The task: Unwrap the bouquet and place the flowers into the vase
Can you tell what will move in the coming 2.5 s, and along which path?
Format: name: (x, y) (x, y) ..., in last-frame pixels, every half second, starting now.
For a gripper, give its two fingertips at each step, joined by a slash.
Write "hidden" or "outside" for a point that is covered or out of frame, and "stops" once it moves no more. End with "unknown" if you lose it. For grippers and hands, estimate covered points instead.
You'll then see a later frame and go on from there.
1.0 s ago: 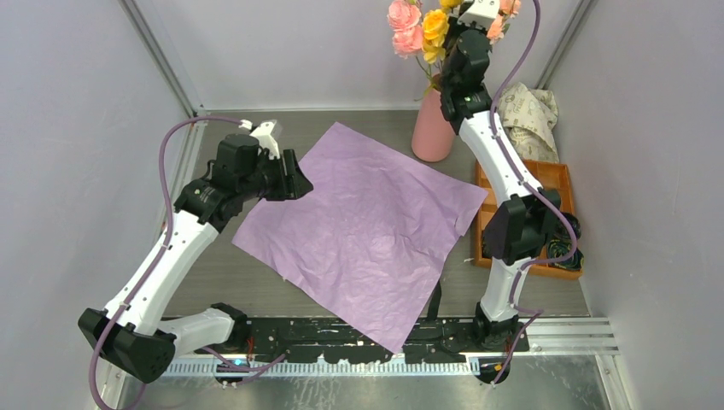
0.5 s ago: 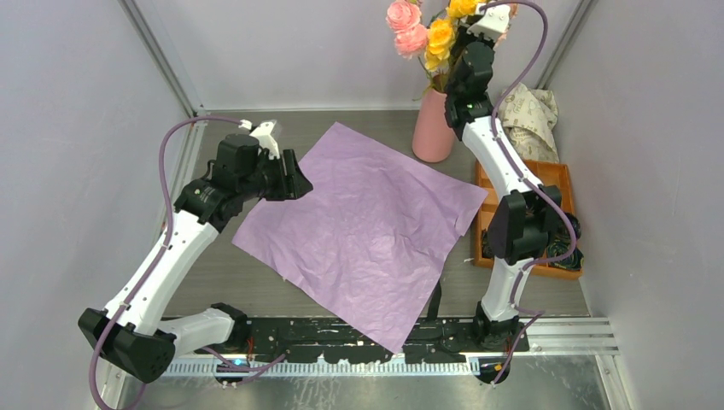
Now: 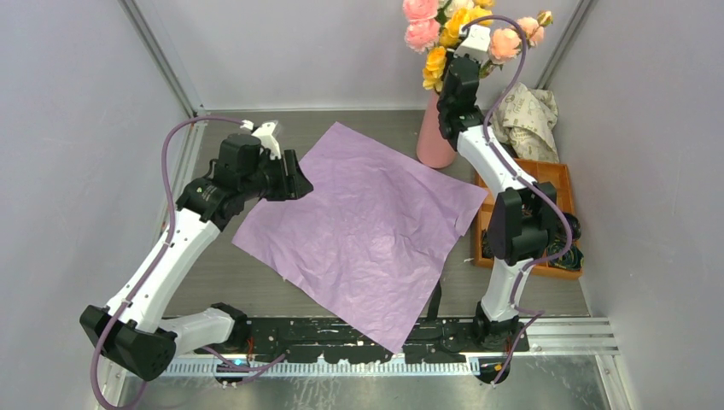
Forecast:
robot's right gripper: (463, 56)/(465, 56) (451, 59)/(473, 64) (455, 36)/(491, 45) (487, 15)/(529, 32) (545, 60)/(585, 87) (578, 94)/(617, 121)

